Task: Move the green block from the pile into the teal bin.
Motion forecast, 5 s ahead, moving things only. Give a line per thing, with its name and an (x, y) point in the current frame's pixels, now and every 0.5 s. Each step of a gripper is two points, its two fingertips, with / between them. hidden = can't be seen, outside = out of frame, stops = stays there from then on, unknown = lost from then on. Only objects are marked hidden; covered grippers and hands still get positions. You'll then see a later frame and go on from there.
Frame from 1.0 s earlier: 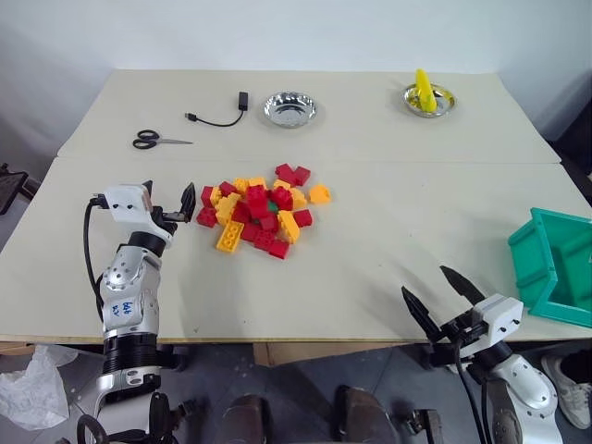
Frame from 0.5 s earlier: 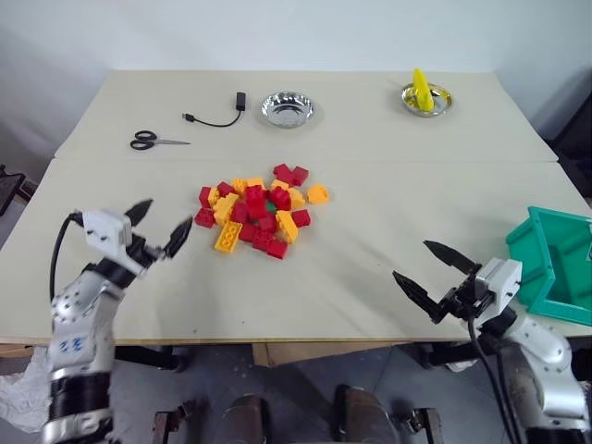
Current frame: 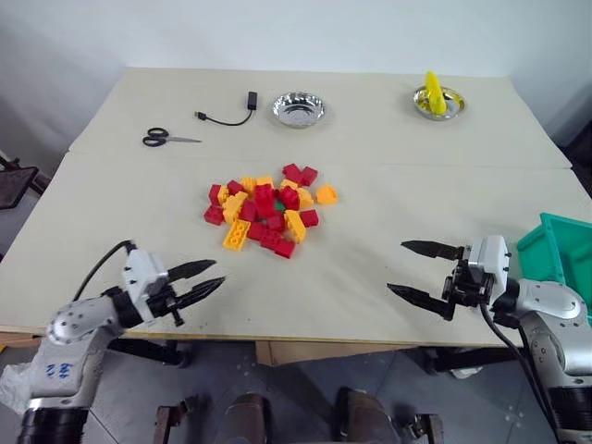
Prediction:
green block: (278, 205) (280, 205) (274, 205) (269, 205) (269, 204) (278, 203) (269, 203) hidden (290, 201) (386, 249) (405, 259)
left gripper: (216, 262)/(226, 277) (308, 216)/(310, 220) (298, 227)/(299, 231) (287, 237)/(289, 241) (217, 229)/(220, 233) (234, 194)/(255, 222) (264, 184)/(284, 205) (270, 193)/(279, 206) (296, 184)/(302, 196) (402, 239)/(401, 265) (366, 236)/(365, 276)
right gripper: (401, 243)/(387, 284) (399, 234)/(377, 271) (392, 234)/(369, 270) (386, 234)/(361, 269) (374, 234)/(351, 271) (383, 234)/(358, 269) (398, 241)/(369, 274) (398, 234)/(368, 268) (406, 233)/(375, 268) (492, 275)/(446, 300) (471, 269)/(434, 295)

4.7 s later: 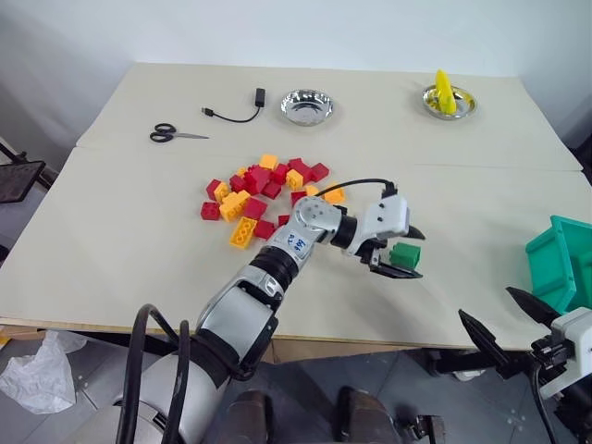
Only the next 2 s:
green block: (405, 256) (405, 261) (424, 259) (521, 234) hidden
left gripper: (426, 239)/(424, 276) (326, 234)/(327, 276) (275, 234)/(276, 280) (325, 227)/(331, 274) (359, 225)/(368, 271)
right gripper: (506, 288)/(459, 309) (448, 256)/(417, 285) (424, 238)/(408, 267) (516, 223)/(504, 237) outside

